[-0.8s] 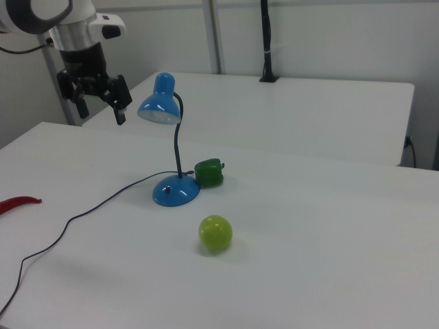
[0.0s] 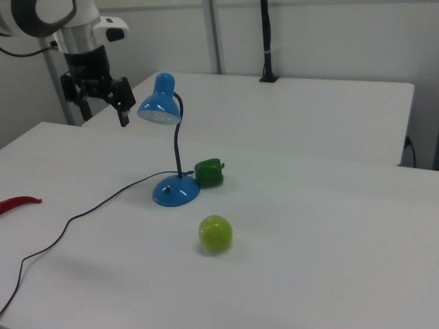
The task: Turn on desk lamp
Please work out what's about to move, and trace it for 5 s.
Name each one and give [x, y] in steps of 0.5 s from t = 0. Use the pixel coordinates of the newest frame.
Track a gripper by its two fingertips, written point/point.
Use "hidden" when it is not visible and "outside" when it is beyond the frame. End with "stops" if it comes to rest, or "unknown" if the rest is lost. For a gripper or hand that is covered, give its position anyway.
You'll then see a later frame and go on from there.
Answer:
gripper: [125, 124]/[91, 119] [126, 124]/[93, 119] [123, 127]/[97, 123] [112, 133]/[102, 132] [106, 135]/[106, 135] [117, 147]/[117, 147] [125, 159]/[125, 159] [138, 171]/[137, 171] [152, 177]/[152, 177] [158, 181]/[158, 181] [162, 185]/[162, 185]

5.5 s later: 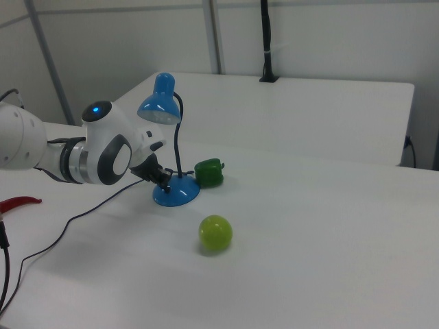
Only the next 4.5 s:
gripper: [165, 186]/[165, 186] [168, 186]/[168, 186] [168, 186]/[168, 186] [169, 187]/[168, 187] [169, 187]/[168, 187] [166, 185]/[166, 185] [150, 190]/[148, 189] [143, 175]/[121, 173] [120, 141]/[93, 136] [108, 124]/[79, 116]

